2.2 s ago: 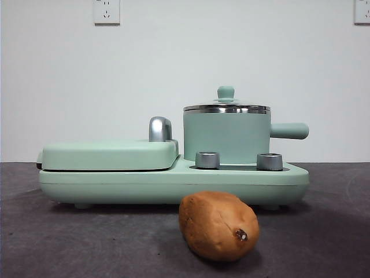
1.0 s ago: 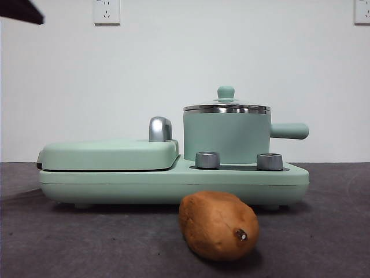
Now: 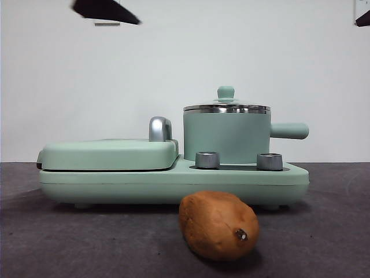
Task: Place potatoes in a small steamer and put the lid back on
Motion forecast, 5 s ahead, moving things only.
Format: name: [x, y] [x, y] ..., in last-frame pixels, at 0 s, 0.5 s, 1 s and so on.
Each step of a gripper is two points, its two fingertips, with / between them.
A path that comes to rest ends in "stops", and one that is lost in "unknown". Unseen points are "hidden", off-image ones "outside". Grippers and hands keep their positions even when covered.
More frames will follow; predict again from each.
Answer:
glass lid with green knob: [227, 103] [227, 103] [227, 103] [227, 103] [227, 103] [226, 90] [216, 53] [189, 24] [153, 16] [147, 16] [130, 20]
brown potato: [219, 225] [219, 225] [219, 225] [219, 225] [219, 225] [219, 225] [219, 225] [219, 225] [219, 225] [213, 202] [209, 86]
left gripper: [140, 24]/[166, 0] [193, 68]/[223, 48] [219, 94]/[250, 86] [221, 98]/[245, 93] [222, 97]/[241, 95] [220, 83]/[238, 81] [208, 41]/[229, 39] [181, 10]/[202, 8] [145, 0]/[165, 0] [140, 0]/[160, 0] [122, 0]/[142, 0]
right gripper: [356, 21]/[358, 26] [356, 21]/[358, 26] [356, 21]/[358, 26] [356, 21]/[358, 26] [356, 21]/[358, 26] [357, 14]/[360, 19] [329, 2]/[347, 20] [253, 51]/[301, 83] [187, 180]/[252, 188] [187, 210]/[240, 197] [192, 89]/[230, 83]

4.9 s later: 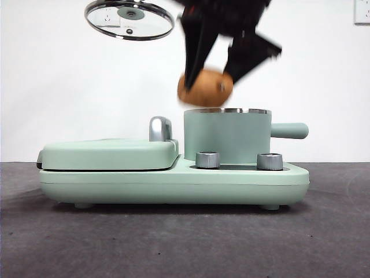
glass lid with green knob: [129, 20] [130, 19] [132, 19] [150, 26] [191, 48] [218, 89] [227, 91] [228, 100] [227, 101] [228, 101] [225, 90]
brown potato: [205, 87] [225, 83] hidden hidden hidden hidden hidden hidden hidden hidden hidden
left gripper: [122, 1]/[142, 0] [123, 0]/[142, 0] [125, 0]/[144, 0] [143, 8]/[163, 7] [184, 33]/[205, 31] [210, 78]/[231, 76] [220, 82]/[239, 80] [221, 95]/[240, 93] [220, 97]/[239, 95] [222, 95]/[241, 94] [219, 81]/[238, 79]
right gripper: [187, 90]/[228, 84] [212, 84]/[241, 81] [222, 96]/[252, 99] [253, 58]/[291, 70] [310, 12]/[354, 30] outside outside outside outside outside outside

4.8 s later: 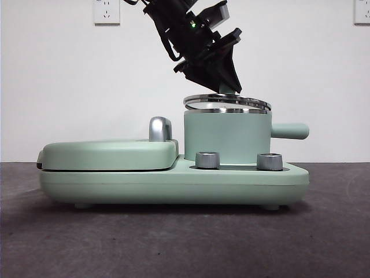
glass lid with green knob: [227, 100] [222, 73] [227, 88] [227, 97] [226, 100] [227, 102] stops
left gripper: [221, 94]/[240, 92] [215, 61]/[235, 58] [220, 79]/[239, 76] [220, 89]/[239, 87] [220, 92]/[238, 91] [220, 95]/[239, 93] [219, 97]/[248, 92] [173, 33]/[207, 6] [82, 10]/[110, 0] [12, 79]/[19, 70] [7, 83]/[13, 75]

